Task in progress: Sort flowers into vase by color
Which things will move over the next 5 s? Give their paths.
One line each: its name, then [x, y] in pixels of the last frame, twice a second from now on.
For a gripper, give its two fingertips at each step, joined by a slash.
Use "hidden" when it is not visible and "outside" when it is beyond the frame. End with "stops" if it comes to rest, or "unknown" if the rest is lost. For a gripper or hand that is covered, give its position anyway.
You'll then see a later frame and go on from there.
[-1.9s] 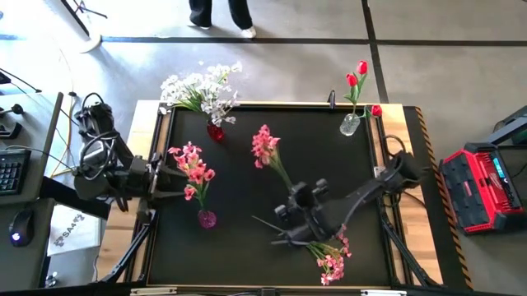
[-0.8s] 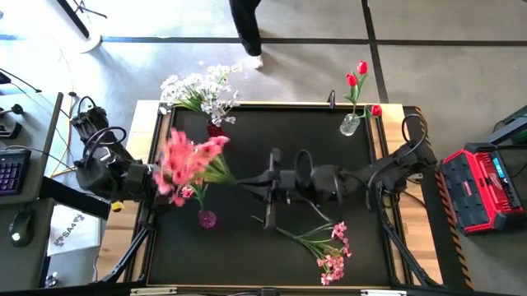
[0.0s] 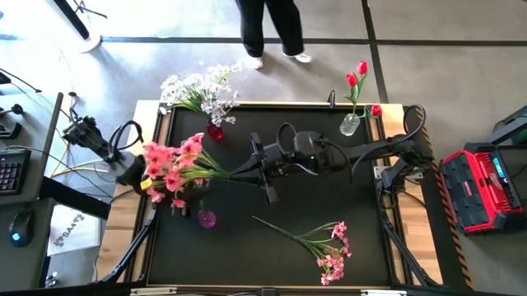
pink flower bunch: [185, 170] [189, 168] [189, 167] [180, 176] [171, 204] [164, 201] [169, 201] [205, 194] [224, 186] [242, 182] [255, 180]
pink flower bunch: [194, 173] [194, 173] [194, 173] [194, 173] [194, 172] [195, 164] [194, 160] stops
left gripper: [211, 171]/[210, 190] [225, 167]/[225, 177] [224, 172]/[224, 175] [207, 189]/[207, 192] [196, 205]/[196, 209] [189, 200]/[190, 203] [194, 204]/[194, 207] [207, 207]/[207, 210] [220, 204]/[221, 208] [235, 203]/[236, 205] [247, 202]/[250, 203]
right gripper: [228, 178]/[228, 173] [228, 177]/[228, 173] [234, 177]/[234, 169] [253, 175]/[254, 167] [269, 181]/[272, 169] [272, 182]/[275, 169] [273, 187]/[276, 173] [279, 206]/[281, 192] [280, 226]/[279, 214] [287, 235]/[285, 222] [297, 236]/[294, 222]

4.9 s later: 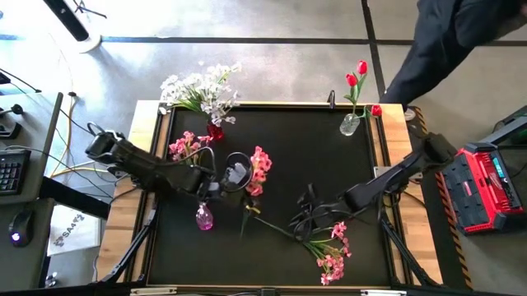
pink flower bunch: [255, 181] [256, 174] [260, 185] [260, 187] [260, 187] [260, 187] [260, 187] [263, 189] [266, 192] stops
pink flower bunch: [192, 160] [192, 160] [192, 160] [192, 160] [192, 160] [193, 158] [194, 155] [231, 159] [267, 162] [292, 164] [298, 161]
purple glass vase: [204, 216] [204, 216] [204, 216] [204, 216] [204, 216] [202, 216] [200, 215] [215, 216] [231, 217] [239, 217] [236, 217]
left gripper: [247, 202]/[249, 204] [246, 199]/[250, 201] [235, 188]/[234, 207] [203, 195]/[207, 212] [194, 206]/[212, 206] [194, 205]/[208, 205] [195, 205]/[204, 204] [214, 206]/[222, 208] [233, 207]/[239, 212] [243, 208]/[249, 214] [241, 207]/[246, 214]
right gripper: [296, 237]/[294, 222] [298, 235]/[295, 220] [291, 221]/[289, 206] [289, 215]/[289, 201] [291, 219]/[291, 203] [294, 219]/[293, 203] [296, 219]/[295, 203] [290, 213]/[288, 196] [283, 207]/[282, 190] [279, 199]/[278, 184] [278, 189]/[278, 181]

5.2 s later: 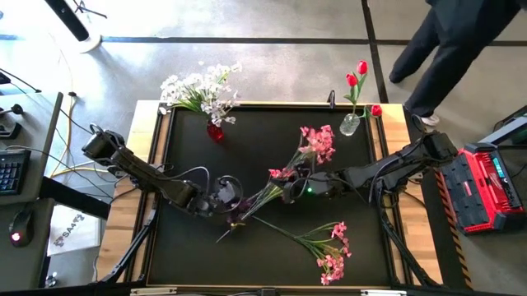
pink flower bunch: [301, 160] [309, 155] [308, 154] [308, 154] [307, 154] [307, 154] [306, 155] [307, 156] [303, 153] [300, 150] [299, 148]
purple glass vase: [235, 217] [221, 211] [211, 211] [210, 210] [212, 209] [219, 208] stops
left gripper: [240, 207]/[245, 214] [229, 200]/[233, 206] [214, 198]/[218, 206] [211, 198]/[214, 206] [211, 198]/[215, 207] [217, 200]/[220, 211] [219, 199]/[222, 210] [220, 194]/[226, 203] [220, 183]/[223, 194] [243, 181]/[244, 191] [266, 180]/[266, 188]
right gripper: [278, 185]/[278, 179] [290, 182]/[288, 177] [290, 180]/[288, 175] [290, 180]/[288, 175] [290, 180]/[288, 175] [290, 180]/[288, 175] [290, 181]/[288, 176] [291, 183]/[289, 178] [279, 185]/[278, 181] [271, 184]/[271, 180] [267, 183]/[267, 179]

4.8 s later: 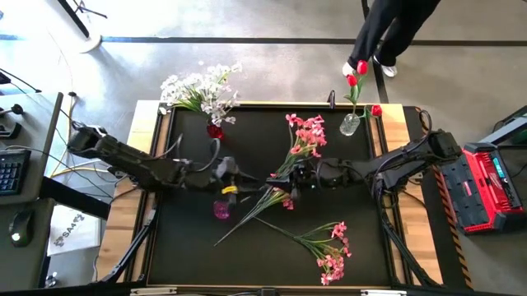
pink flower bunch: [299, 148] [298, 148] [297, 149] [266, 153] [234, 156] [227, 160] [226, 164] [221, 165] [216, 165] [203, 167] [186, 171]
left gripper: [260, 181]/[261, 191] [274, 178]/[273, 185] [274, 181]/[274, 184] [252, 183]/[252, 186] [229, 185]/[229, 189] [225, 186]/[225, 189] [226, 186]/[226, 190] [227, 185]/[227, 189] [228, 184]/[228, 187] [221, 186]/[221, 189] [209, 189]/[209, 193]
right gripper: [267, 183]/[267, 179] [267, 183]/[267, 179] [268, 185]/[268, 179] [256, 189]/[256, 181] [245, 193]/[245, 183] [236, 191]/[236, 182] [229, 187]/[229, 180] [229, 184]/[229, 178] [230, 182]/[231, 177] [235, 179]/[236, 173] [241, 174]/[243, 166]

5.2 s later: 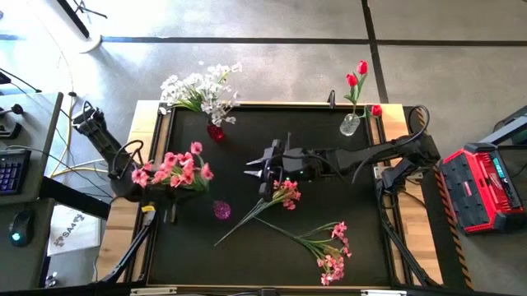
pink flower bunch: [179, 173] [192, 178] [206, 184] [218, 184] [230, 179] [236, 177] stops
pink flower bunch: [319, 247] [319, 247] [319, 247] [319, 247] [319, 247] [319, 247] [319, 247] [319, 246] [319, 247] [318, 252] [306, 262]
left gripper: [204, 191]/[204, 194] [208, 195]/[208, 199] [212, 200]/[212, 203] [213, 193]/[212, 205] [202, 184]/[200, 203] [193, 187]/[190, 205] [187, 195]/[184, 211] [181, 210]/[180, 227] [180, 230]/[176, 246] [190, 243]/[185, 259] [209, 242]/[207, 260]
right gripper: [244, 172]/[245, 164] [251, 176]/[254, 166] [258, 181]/[262, 168] [260, 205]/[263, 191] [273, 231]/[274, 216] [288, 242]/[292, 226] [300, 247]/[306, 232] [300, 240]/[303, 233] [300, 238]/[303, 234] [296, 241]/[298, 236] [283, 248]/[286, 245]

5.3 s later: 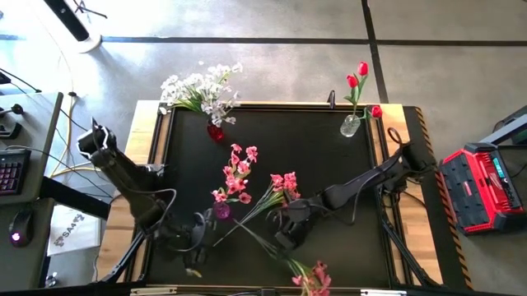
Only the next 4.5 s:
pink flower bunch: [296, 267] [292, 270] [287, 267] [289, 252] [294, 232] [278, 215] [267, 192] [280, 187] [289, 182] [281, 184]
left gripper: [221, 239]/[220, 258] [247, 231]/[247, 250] [250, 232]/[250, 241] [251, 234]/[251, 239] [252, 235]/[252, 238] [254, 234]/[254, 237] [254, 224]/[253, 228] [260, 218]/[260, 221] [268, 210]/[268, 214] [268, 209]/[265, 220]
right gripper: [274, 253]/[278, 250] [268, 255]/[271, 252] [264, 251]/[267, 247] [269, 229]/[269, 220] [278, 202]/[273, 186] [311, 204]/[304, 190] [286, 207]/[282, 195] [277, 204]/[274, 191] [273, 202]/[271, 188] [266, 205]/[266, 197]

